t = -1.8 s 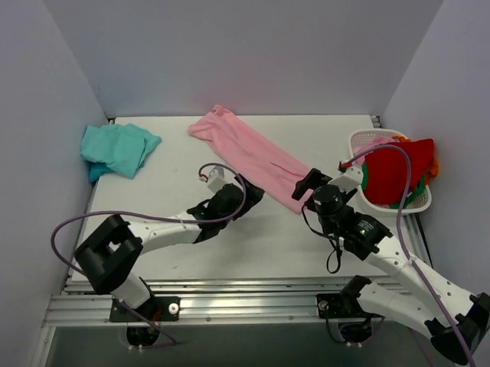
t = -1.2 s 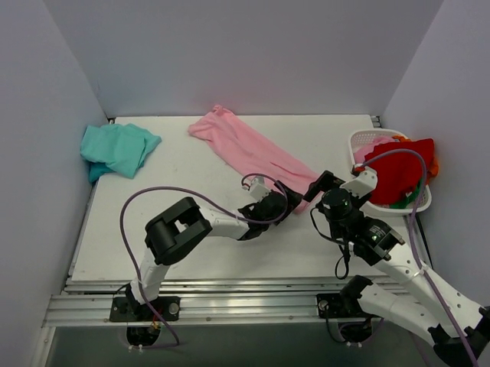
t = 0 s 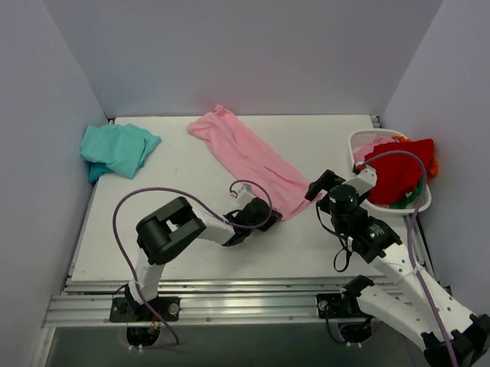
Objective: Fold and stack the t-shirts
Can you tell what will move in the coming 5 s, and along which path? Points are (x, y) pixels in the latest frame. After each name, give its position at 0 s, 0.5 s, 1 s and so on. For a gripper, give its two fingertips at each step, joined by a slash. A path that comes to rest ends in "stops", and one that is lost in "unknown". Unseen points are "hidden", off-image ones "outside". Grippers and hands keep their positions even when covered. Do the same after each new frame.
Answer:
pink t-shirt: (251, 163) (231, 176) (221, 182) (222, 182) (225, 183) (229, 191) (228, 185) (226, 173) (228, 167) (230, 164) (229, 164)
robot's left gripper: (280, 215)/(280, 215) (231, 236)/(231, 236) (202, 239)/(202, 239) (209, 238)/(209, 238) (208, 238)/(208, 238) (219, 257)/(219, 257) (218, 231)/(218, 231) (201, 211)/(201, 211) (212, 178)/(212, 178) (211, 174)/(211, 174) (181, 163)/(196, 147)
robot's right gripper: (311, 184)/(334, 196) (266, 233)/(288, 238) (255, 227)/(276, 232) (241, 231)/(257, 233) (258, 237)/(259, 237) (259, 246)/(261, 246) (243, 225)/(245, 225) (249, 199)/(251, 200) (250, 176)/(252, 177) (240, 166)/(259, 172) (251, 164)/(274, 172)

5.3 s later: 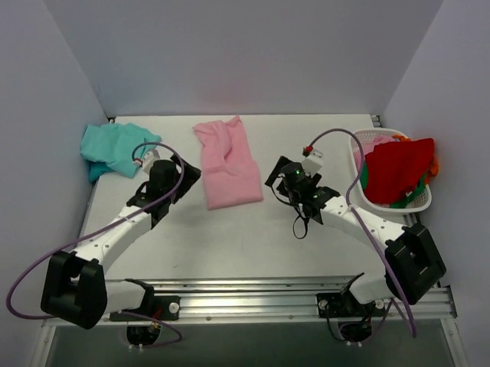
pink t-shirt: (229, 164) (229, 164) (229, 164) (229, 164) (235, 172) (242, 197) (235, 191) (233, 173) (230, 154) stops
robot's left gripper: (183, 187)/(198, 171) (199, 215)/(213, 199) (206, 209)/(219, 192) (214, 204)/(216, 201) (222, 211)/(222, 211) (223, 228)/(223, 228) (213, 201)/(213, 201) (206, 184)/(206, 184) (197, 146)/(210, 134) (180, 148)/(193, 130) (226, 194)/(235, 176)
robot's right gripper: (270, 176)/(293, 187) (254, 194)/(273, 203) (249, 187)/(261, 193) (258, 192)/(260, 193) (265, 202)/(266, 202) (267, 213)/(268, 213) (260, 196)/(262, 196) (254, 175)/(255, 175) (255, 139)/(277, 150) (267, 126)/(291, 139) (287, 147)/(312, 161)

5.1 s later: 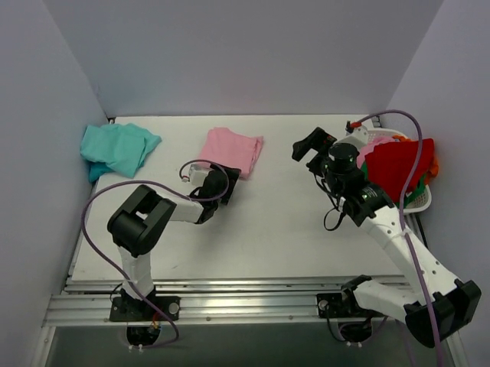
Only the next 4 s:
pink t-shirt: (230, 152) (229, 148) (212, 128) (175, 119) (142, 132) (123, 144) (120, 147) stops
robot's left gripper: (231, 189)/(238, 171) (232, 172)/(237, 154) (204, 143)/(204, 143) (175, 116)/(175, 116) (119, 136)/(119, 136) (100, 151)/(100, 151) (90, 160)/(100, 144) (86, 148)/(97, 130) (117, 151)/(139, 133)
robot's right gripper: (294, 144)/(319, 158) (296, 153)/(322, 166) (297, 153)/(322, 165) (295, 157)/(319, 169) (283, 160)/(307, 170) (275, 166)/(298, 174) (274, 167)/(296, 176) (274, 167)/(297, 176) (280, 166)/(304, 175)

